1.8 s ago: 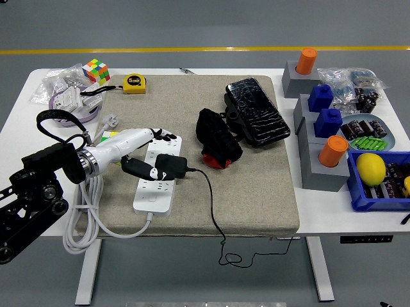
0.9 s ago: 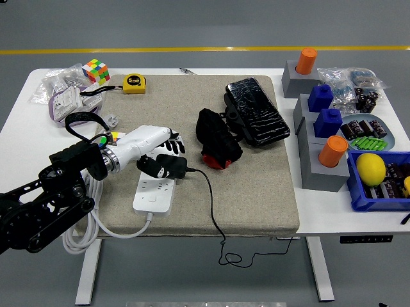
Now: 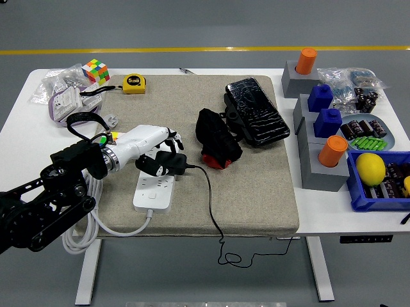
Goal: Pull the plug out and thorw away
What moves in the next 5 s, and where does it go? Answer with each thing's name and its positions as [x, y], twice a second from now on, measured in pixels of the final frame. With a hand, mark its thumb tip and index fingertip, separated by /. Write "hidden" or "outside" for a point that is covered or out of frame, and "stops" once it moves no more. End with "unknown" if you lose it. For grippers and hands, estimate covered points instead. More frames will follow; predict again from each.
black power adapter plug: [171, 162] [171, 162] [171, 162] [171, 162] [171, 164] [175, 165] [178, 160] [201, 160] [210, 171] [214, 178] [216, 181]
left robot hand: [172, 171]/[183, 149] [170, 171]/[184, 141] [167, 173]/[183, 143] [170, 172]/[183, 142] [166, 174]/[177, 152] [169, 175]/[179, 155] [174, 171]/[181, 150] [193, 171]/[201, 141] [204, 181]/[211, 152] [209, 187]/[216, 160] [215, 184]/[217, 146]

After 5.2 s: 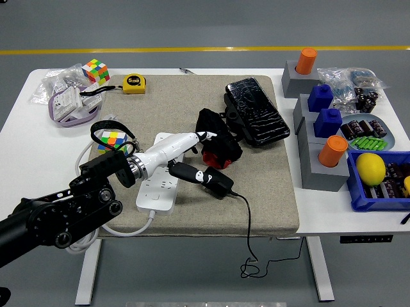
left robot hand: [218, 182]/[217, 135] [191, 179]/[191, 135] [156, 200]/[165, 177] [147, 196]/[157, 189] [148, 201]/[159, 194] [147, 203]/[158, 197] [148, 201]/[159, 194] [148, 180]/[159, 170] [143, 147]/[150, 131] [144, 148]/[137, 118] [132, 137]/[122, 108]

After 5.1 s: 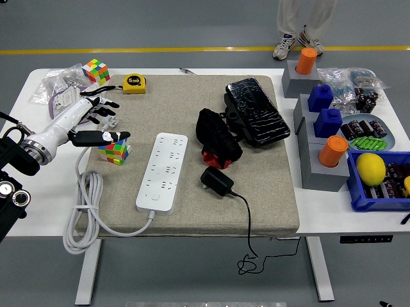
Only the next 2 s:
left robot hand: [130, 134]/[119, 106] [119, 135]/[108, 107] [117, 134]/[106, 109] [113, 132]/[103, 107] [115, 127]/[105, 103]

